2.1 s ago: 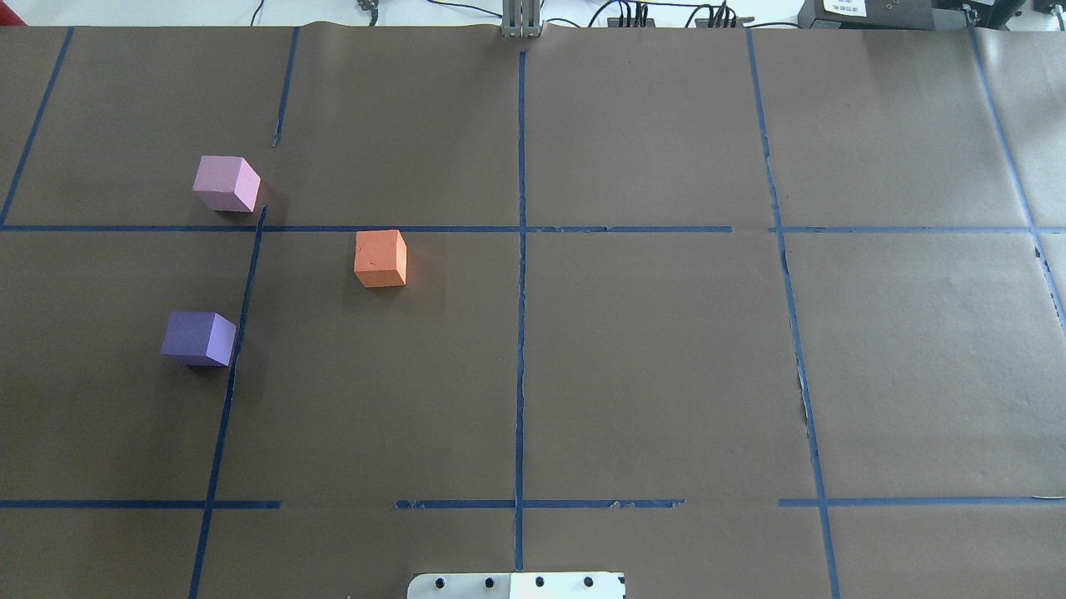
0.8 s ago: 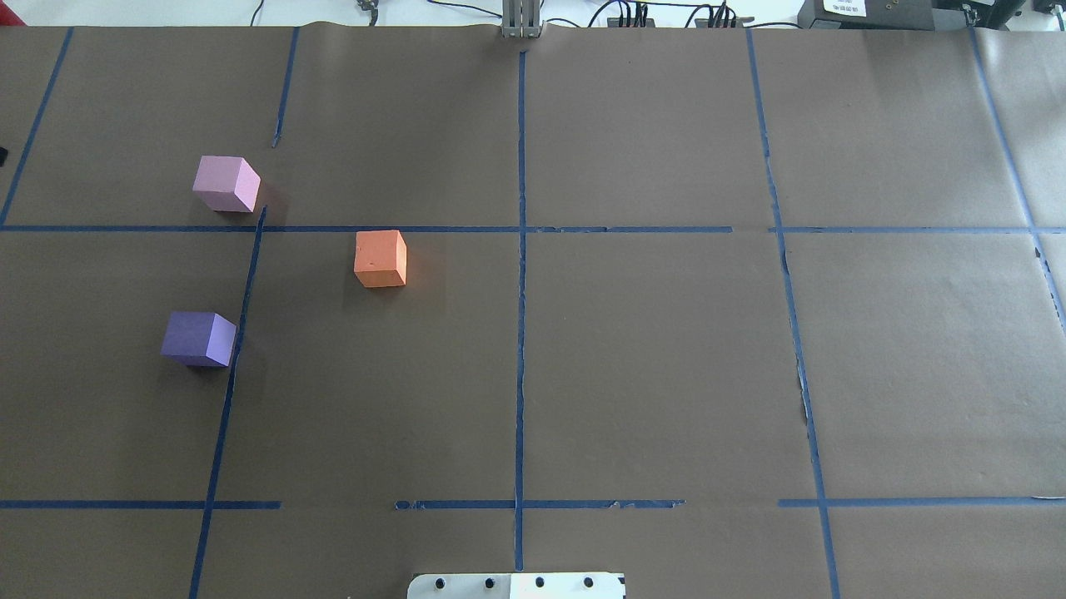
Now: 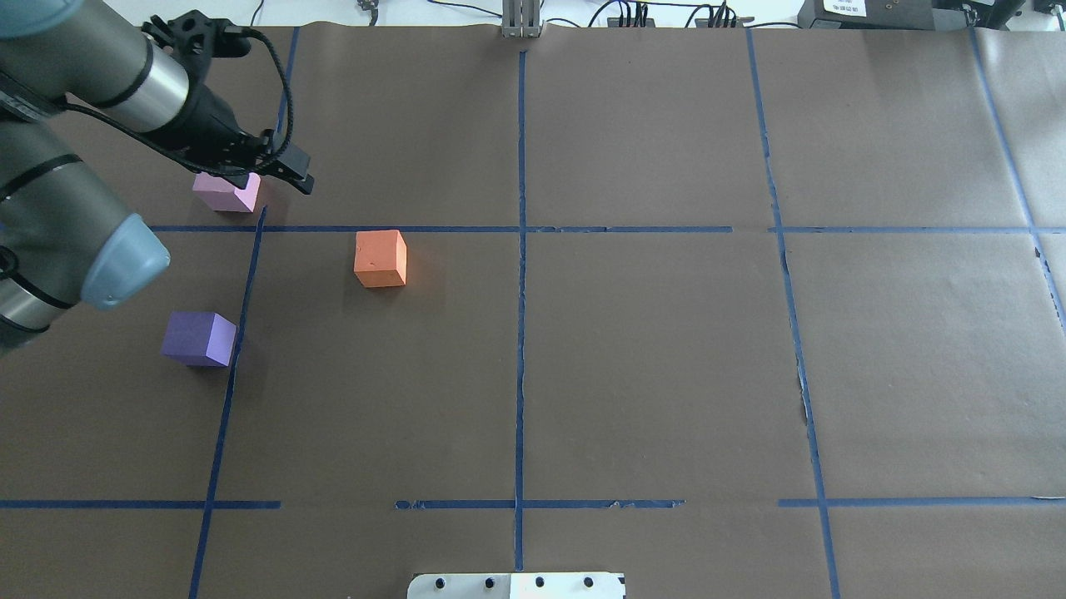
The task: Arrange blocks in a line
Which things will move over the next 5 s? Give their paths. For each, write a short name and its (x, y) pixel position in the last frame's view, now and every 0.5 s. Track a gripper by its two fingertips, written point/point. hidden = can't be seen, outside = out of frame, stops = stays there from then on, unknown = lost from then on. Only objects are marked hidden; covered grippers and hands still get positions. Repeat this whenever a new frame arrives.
orange block: (380, 258) (380, 258) (380, 258) (380, 258) (380, 258) (380, 258) (357, 244) (322, 223) (254, 223) (190, 232) (197, 242)
robot's left gripper: (255, 186)/(315, 192) (319, 221)/(379, 230) (348, 244)/(409, 243) (347, 255)/(408, 252) (342, 257)/(403, 254) (350, 263)/(407, 261) (366, 261)/(402, 261) (325, 225)/(360, 226) (212, 218)/(249, 220) (175, 235)/(211, 236) (184, 245)/(218, 246)

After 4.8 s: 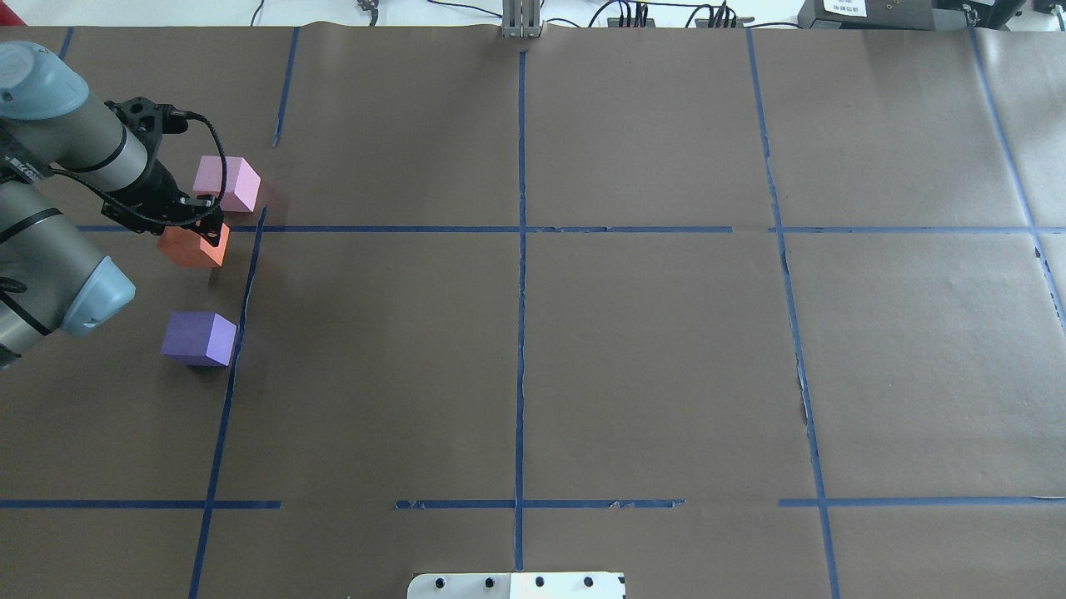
orange block: (195, 240) (201, 246) (209, 251) (213, 253) stops
robot's left gripper: (180, 242)/(215, 243) (192, 250)/(225, 251) (196, 253)/(230, 254) (200, 257)/(233, 258) (201, 259)/(234, 260) (204, 263)/(237, 264) (192, 259)/(246, 262) (189, 240)/(246, 244) (155, 203)/(218, 206) (59, 168)/(124, 178) outside

